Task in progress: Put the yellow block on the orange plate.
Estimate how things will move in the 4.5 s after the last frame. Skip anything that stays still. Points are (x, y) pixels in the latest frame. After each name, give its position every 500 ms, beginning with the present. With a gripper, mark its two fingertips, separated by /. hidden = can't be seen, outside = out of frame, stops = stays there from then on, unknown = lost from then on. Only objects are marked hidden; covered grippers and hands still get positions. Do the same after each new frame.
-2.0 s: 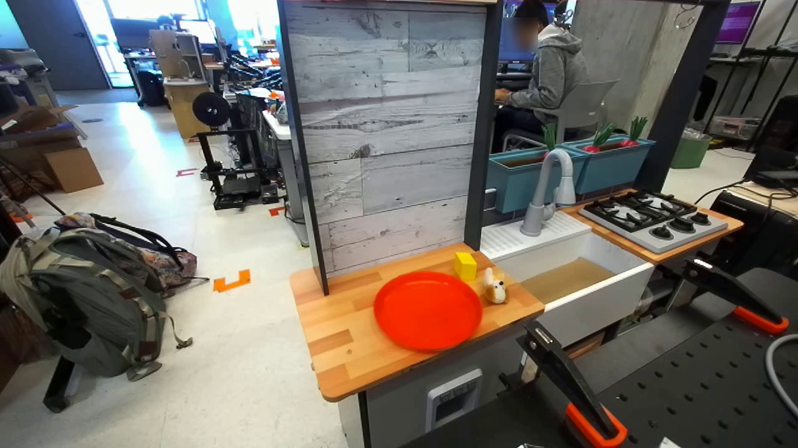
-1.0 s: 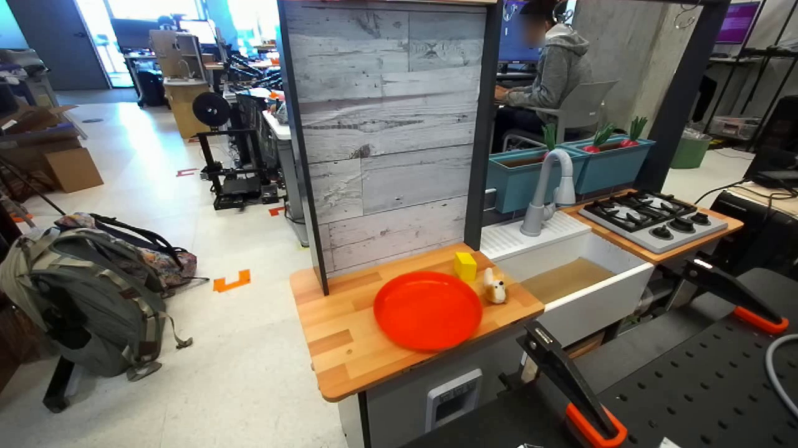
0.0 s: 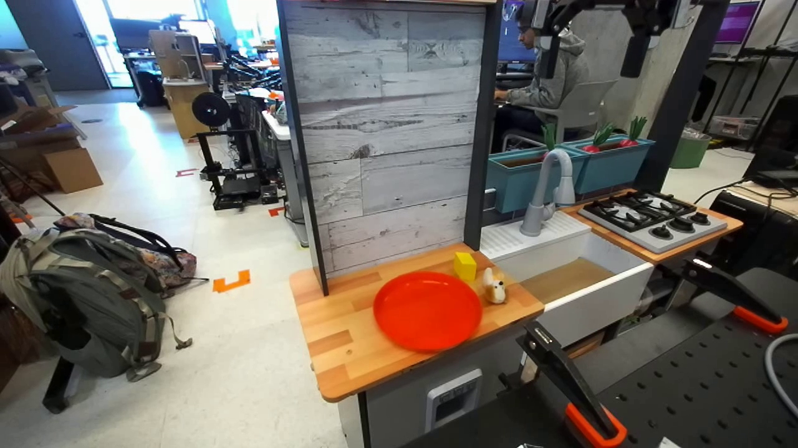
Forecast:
yellow block: (465, 266) (465, 266) (465, 266) (465, 266) (465, 266) (466, 261) (466, 256) (463, 260) (453, 282) (445, 300)
black robot gripper: (547, 77)/(628, 77) (539, 86)/(621, 86) (495, 153)/(574, 152) (480, 198)/(544, 198) (465, 244)/(514, 244) (463, 248)/(500, 248) (460, 252)/(486, 252) (455, 263)/(473, 262) (445, 287)/(464, 285) (436, 306)/(456, 302)

